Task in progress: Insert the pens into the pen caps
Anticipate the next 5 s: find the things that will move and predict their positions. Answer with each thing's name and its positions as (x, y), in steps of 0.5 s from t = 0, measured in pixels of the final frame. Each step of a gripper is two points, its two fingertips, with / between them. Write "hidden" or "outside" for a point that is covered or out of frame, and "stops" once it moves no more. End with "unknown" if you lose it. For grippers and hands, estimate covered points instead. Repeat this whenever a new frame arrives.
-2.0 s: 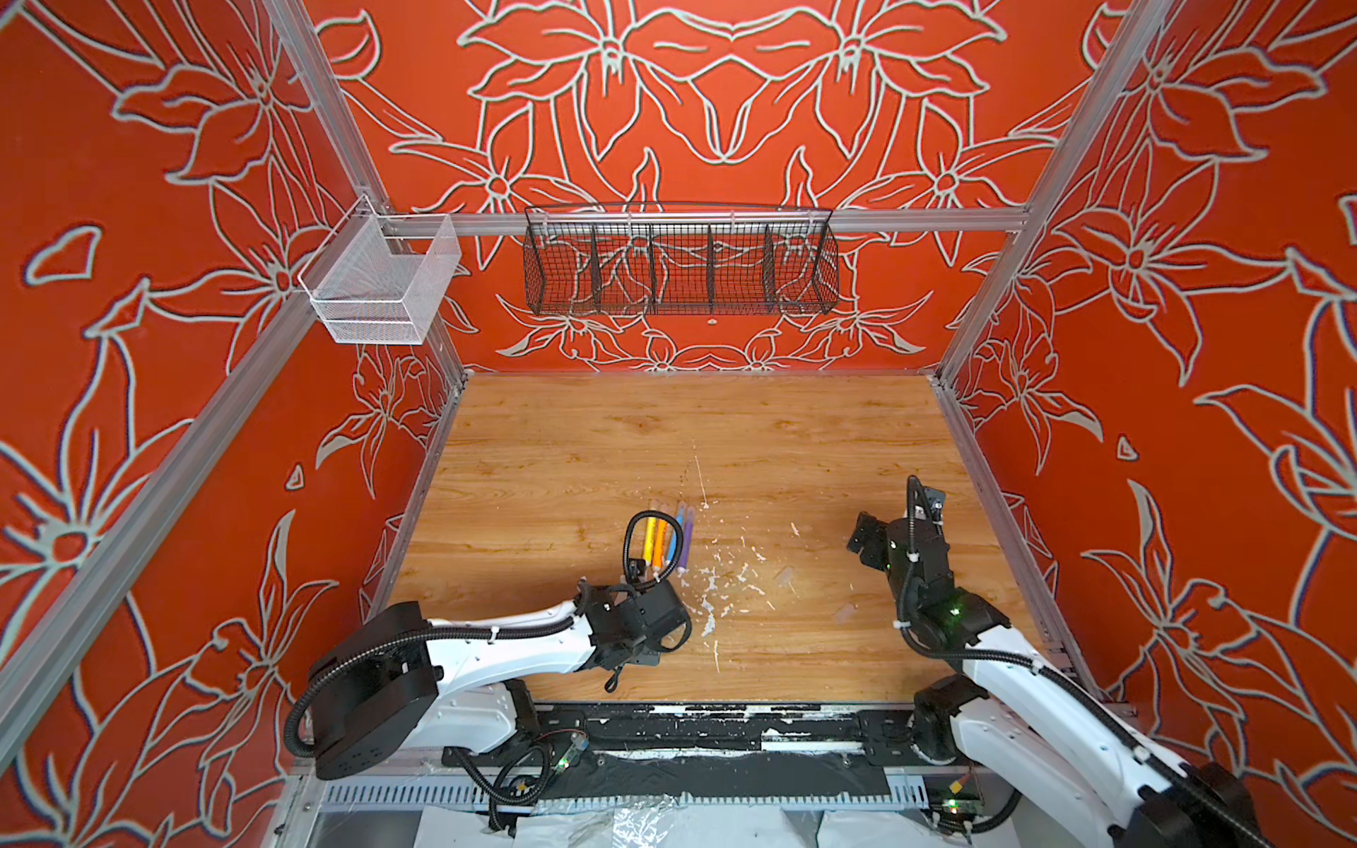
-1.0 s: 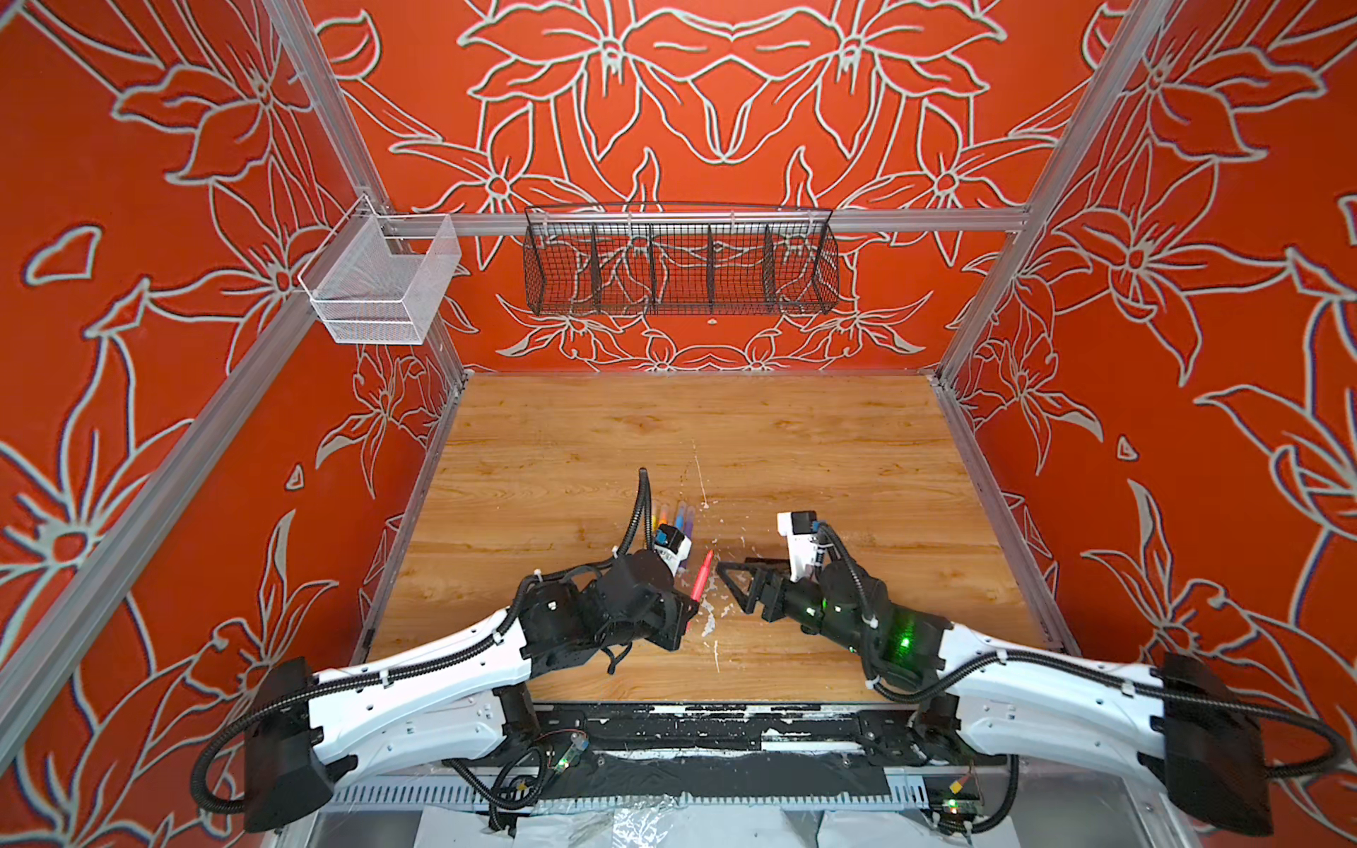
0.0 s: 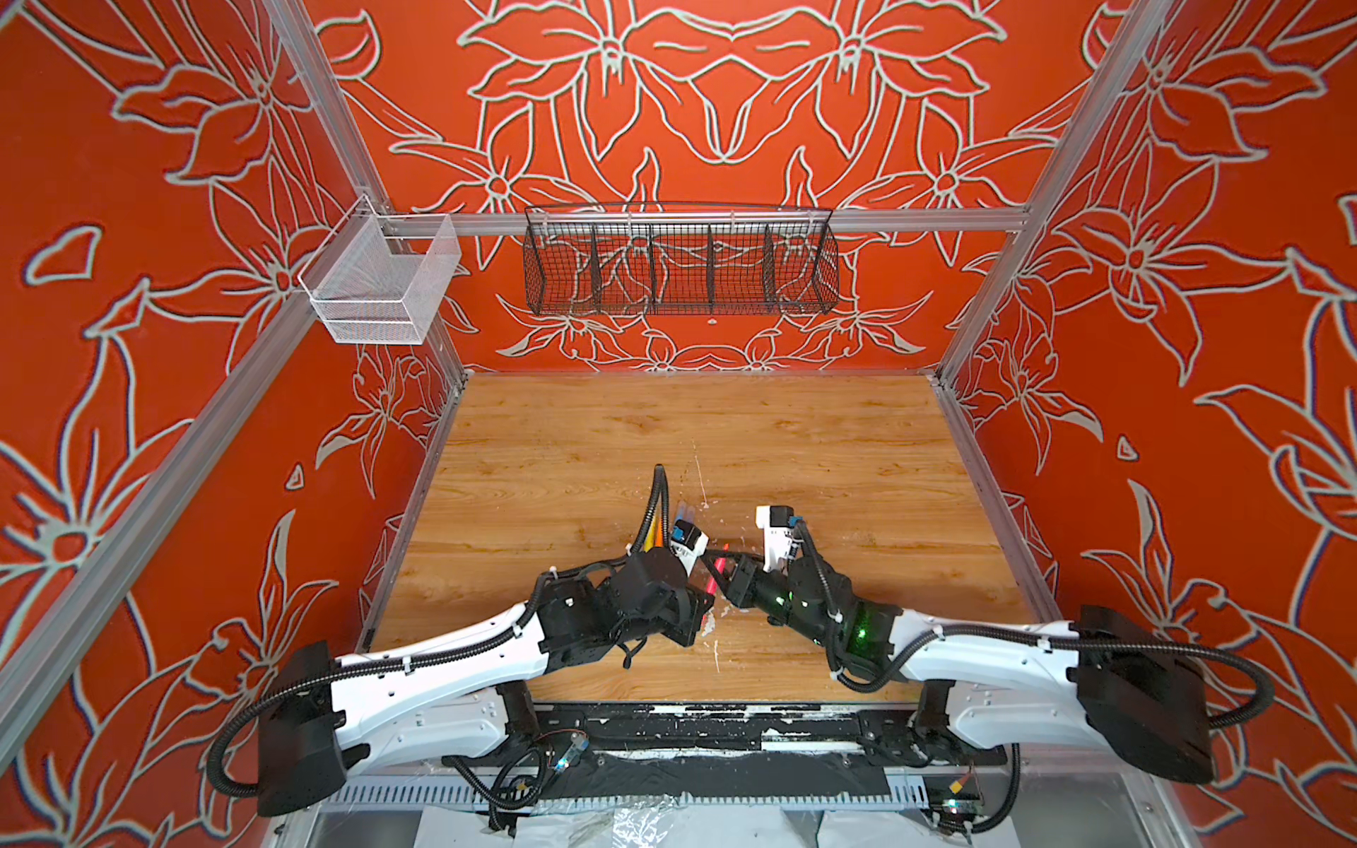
pink pen: (710, 589) (710, 588) (710, 584) (695, 581) (699, 569) (708, 554) (703, 550) stops
left gripper: (702, 596)/(715, 604) (702, 592)/(715, 601) (702, 591)/(713, 600) (688, 597)/(702, 603) (692, 584)/(708, 590) (700, 567)/(719, 572) (696, 563)/(715, 566) stops
right gripper: (710, 572)/(706, 551) (712, 576)/(706, 553) (712, 577)/(706, 553) (740, 565)/(735, 548) (762, 575)/(764, 559) (783, 592)/(792, 574) (772, 593)/(781, 571) (756, 586)/(764, 563) (755, 582)/(761, 567) stops

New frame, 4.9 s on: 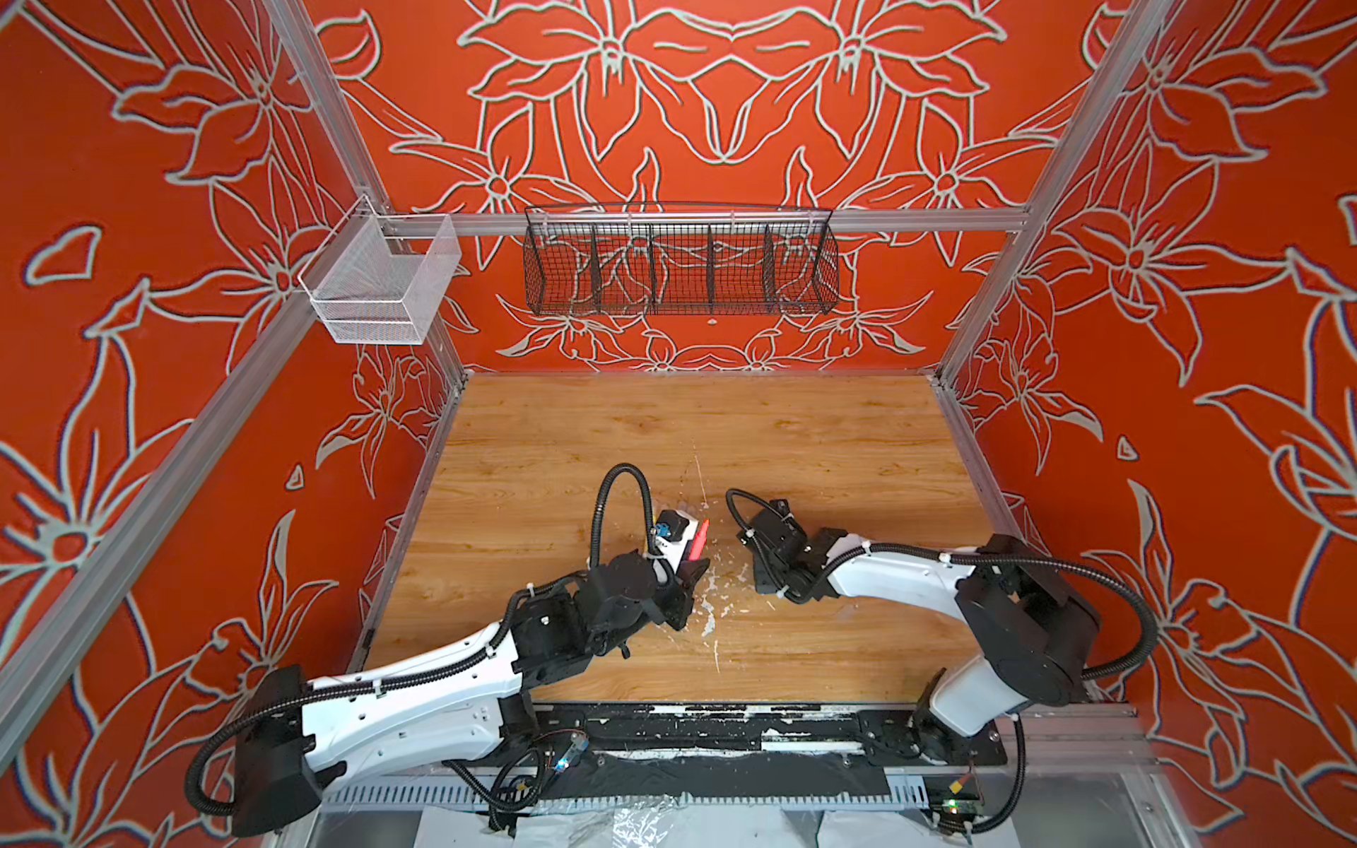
clear pen cap: hidden hidden (759, 502) (731, 498) (726, 502) (722, 506) (718, 511) (715, 515) stops
right gripper: (757, 581)/(761, 572) (776, 547)/(781, 539) (754, 510)/(761, 501) (725, 506)/(734, 498) (720, 508)/(728, 502) (716, 512)/(724, 506) (712, 517)/(720, 511) (708, 522)/(717, 515) (708, 530)/(723, 521) (711, 523)/(737, 513) (706, 513)/(731, 505)

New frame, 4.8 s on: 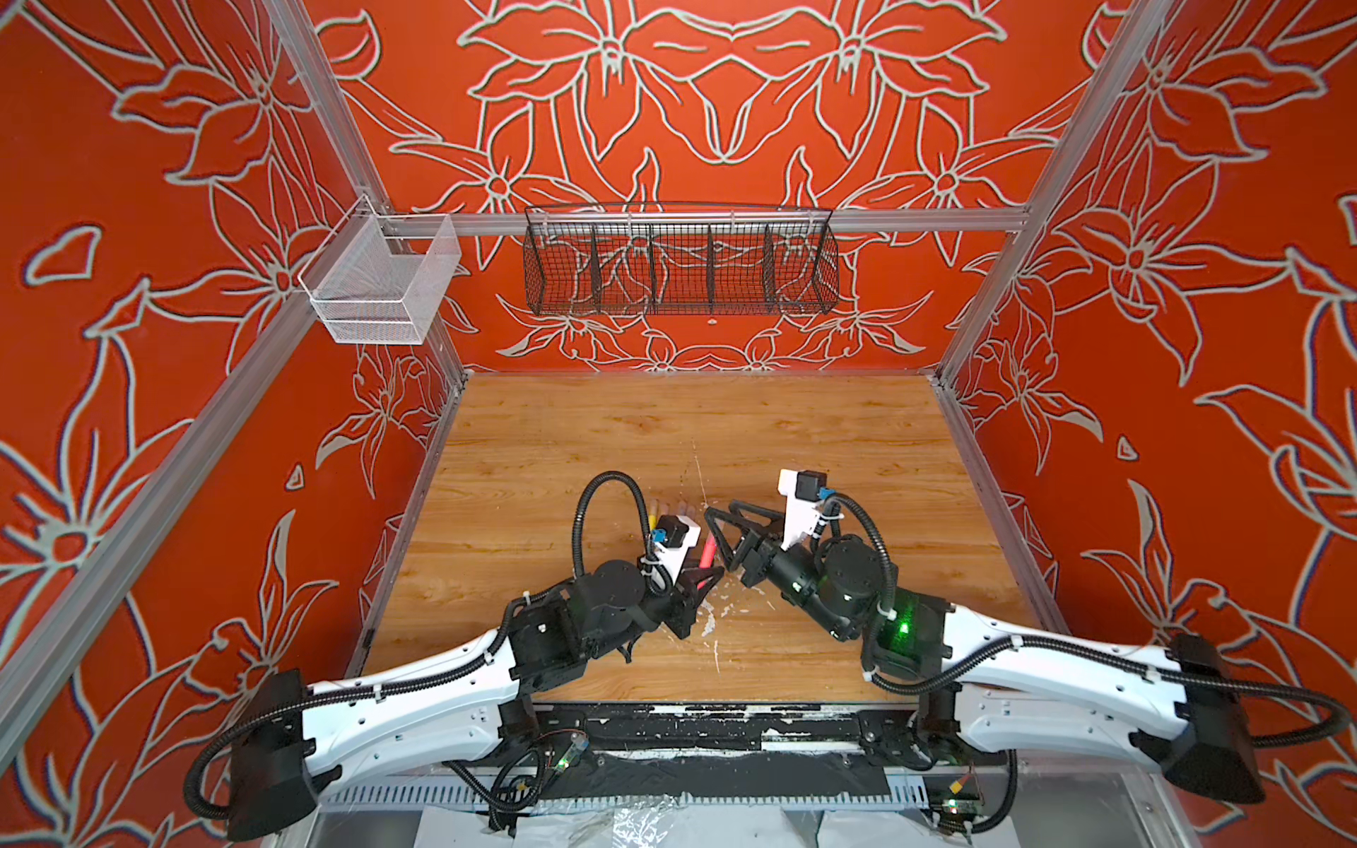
pink pen: (706, 555) (707, 554) (708, 552) (712, 539) (718, 524) (720, 515) (697, 516) (668, 517) hidden hidden hidden
clear pen cap: (712, 524) hidden hidden hidden hidden hidden hidden (676, 492) hidden hidden hidden
left gripper: (702, 568)/(723, 570) (702, 568)/(722, 571) (702, 568)/(721, 572) (705, 555)/(724, 560) (708, 538)/(729, 544) (709, 526)/(730, 532) (687, 529)/(708, 535) (655, 535)/(673, 539) (643, 538)/(660, 541) (632, 541)/(647, 543) (630, 536)/(651, 538)
right gripper: (706, 513)/(734, 505) (707, 514)/(726, 506) (708, 515)/(718, 506) (717, 503)/(725, 494) (727, 488)/(736, 478) (733, 479)/(742, 469) (737, 498)/(755, 488) (762, 529)/(792, 517) (806, 538)/(828, 517) (850, 547)/(863, 517) (855, 547)/(869, 517)

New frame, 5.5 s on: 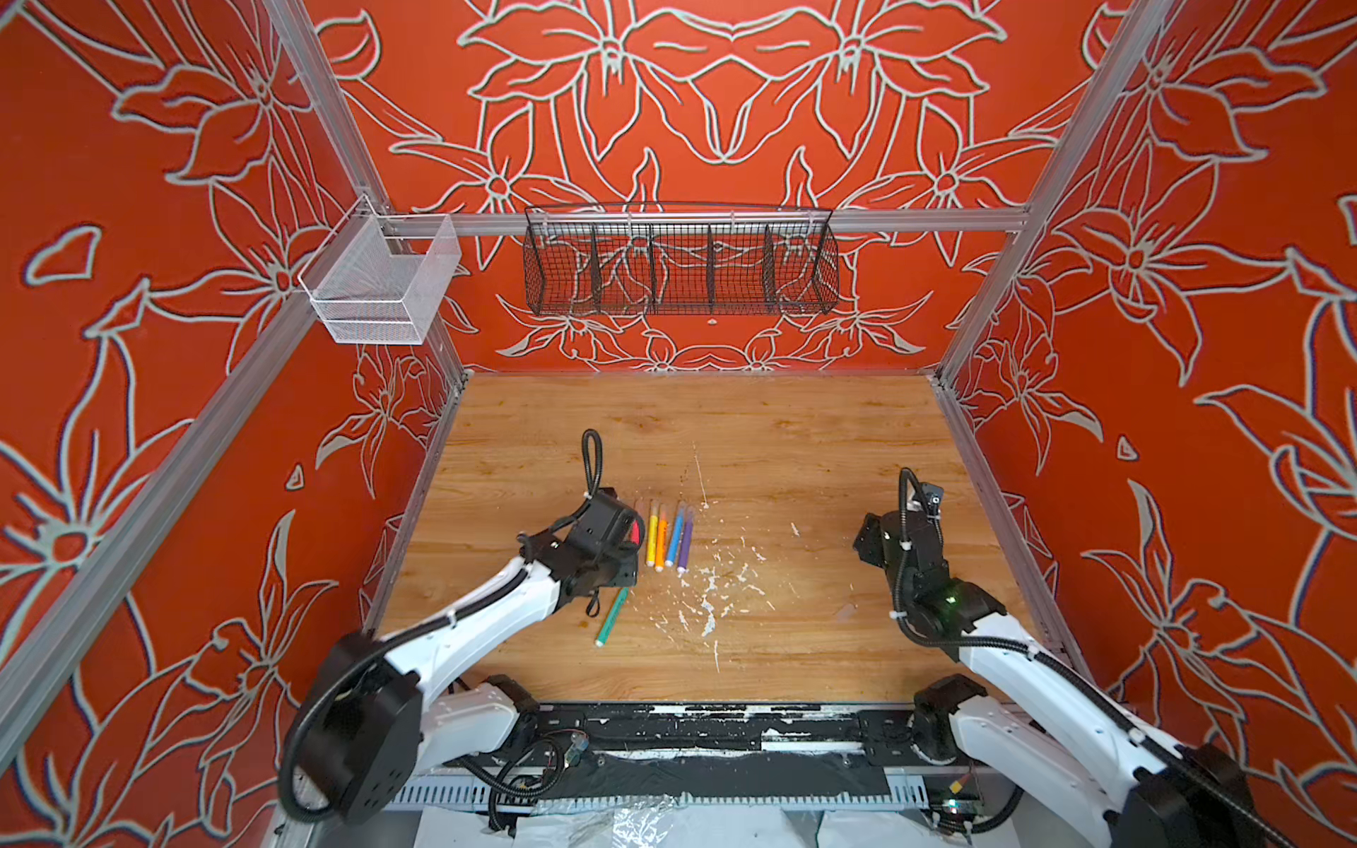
green pen: (613, 613) (613, 613) hidden hidden hidden (668, 577) (672, 579) (681, 589) (685, 589) (683, 585) (677, 573)
left gripper: (615, 558)/(638, 562) (598, 615)/(623, 619) (604, 615)/(626, 619) (619, 612)/(636, 616) (638, 609)/(653, 614) (651, 600)/(664, 604) (660, 589)/(676, 594) (672, 587)/(689, 594) stops
right gripper: (855, 547)/(869, 515) (852, 553)/(867, 522) (852, 553)/(864, 522) (852, 553)/(863, 522) (849, 555)/(857, 523) (782, 559)/(784, 539) (709, 567)/(711, 557) (678, 568)/(683, 553) stops

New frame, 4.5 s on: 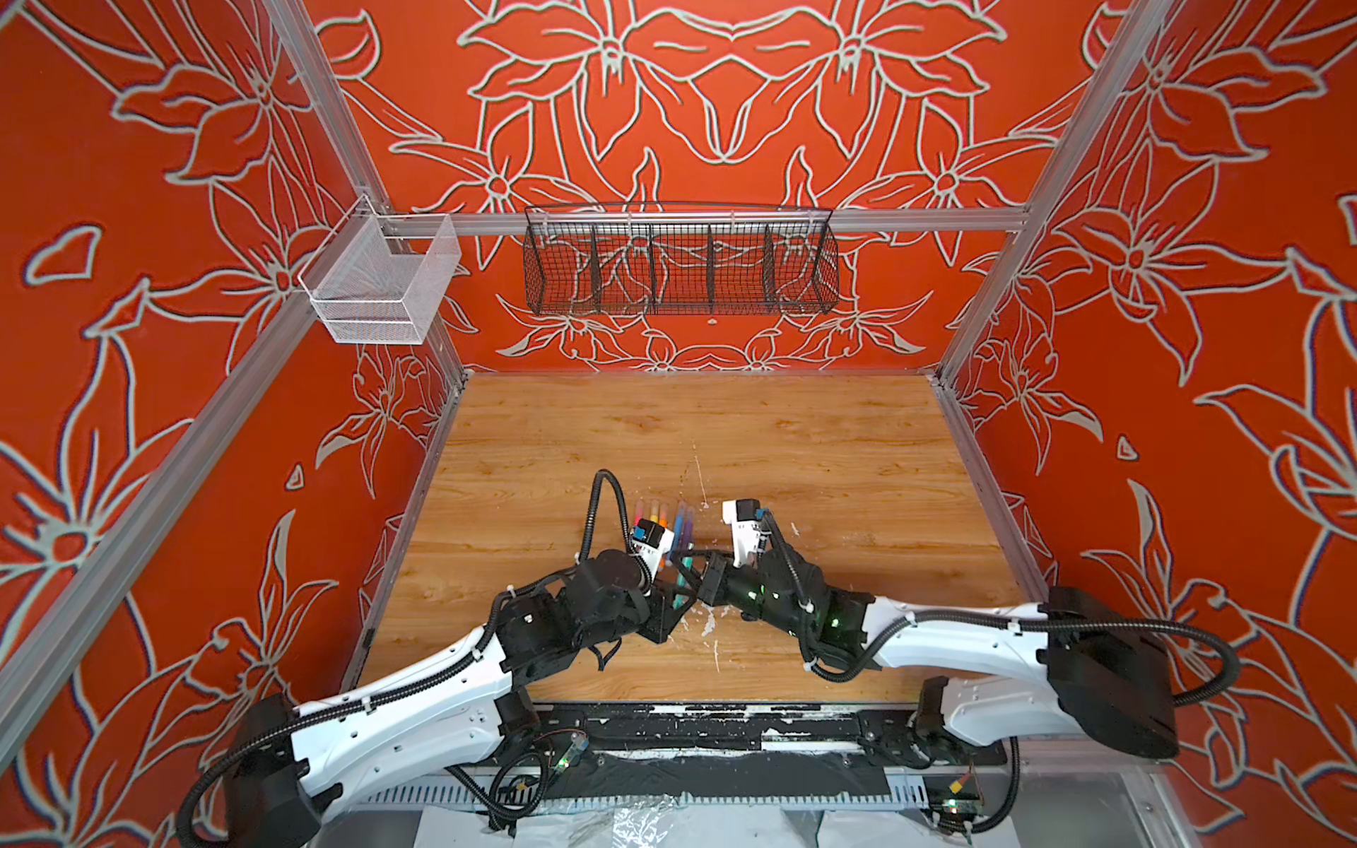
green pen: (683, 585) (677, 573) (664, 562) (662, 558) (656, 559) (657, 561) (657, 562) (659, 562) (667, 565) (681, 568) (693, 567)
left gripper: (674, 591)/(691, 598) (668, 585)/(688, 592) (657, 579)/(676, 583) (656, 575)/(673, 579) (650, 575)/(667, 579) (650, 576)/(667, 580) (652, 577)/(669, 581) (654, 577)/(671, 582) (661, 581)/(678, 587) (674, 585)/(693, 589) (686, 584)/(707, 589)
right gripper: (678, 566)/(683, 551) (686, 561)/(690, 550) (715, 558)/(719, 549) (796, 623)/(795, 599) (809, 636)/(810, 608) (806, 629)/(813, 606) (810, 623)/(816, 609) (813, 620)/(817, 611) (815, 612)/(820, 603) (801, 551)/(806, 545) (747, 527)/(753, 521)

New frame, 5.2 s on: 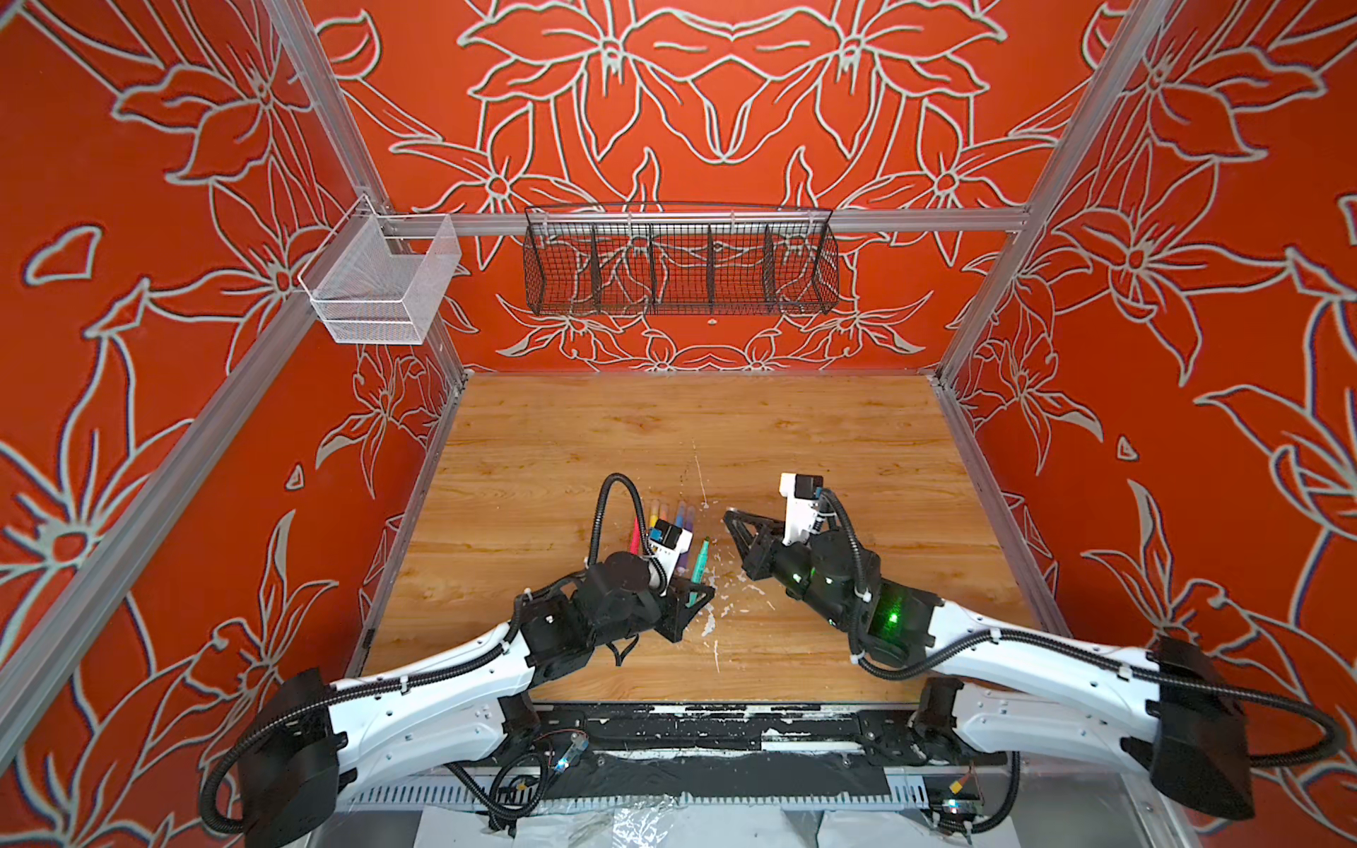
clear pen cap: (732, 509) (712, 507) (707, 514) (704, 524) (700, 534) (700, 530) (700, 526) (700, 522) (700, 517) (719, 511) (726, 507)
right gripper: (725, 517)/(732, 511) (706, 513)/(715, 507) (701, 521)/(710, 515) (697, 532)/(706, 526) (693, 543)/(702, 536) (693, 538)/(702, 531) (693, 533)/(702, 525) (693, 528)/(702, 519) (693, 524)/(702, 517) (708, 513)/(717, 505) (717, 509)/(725, 501)

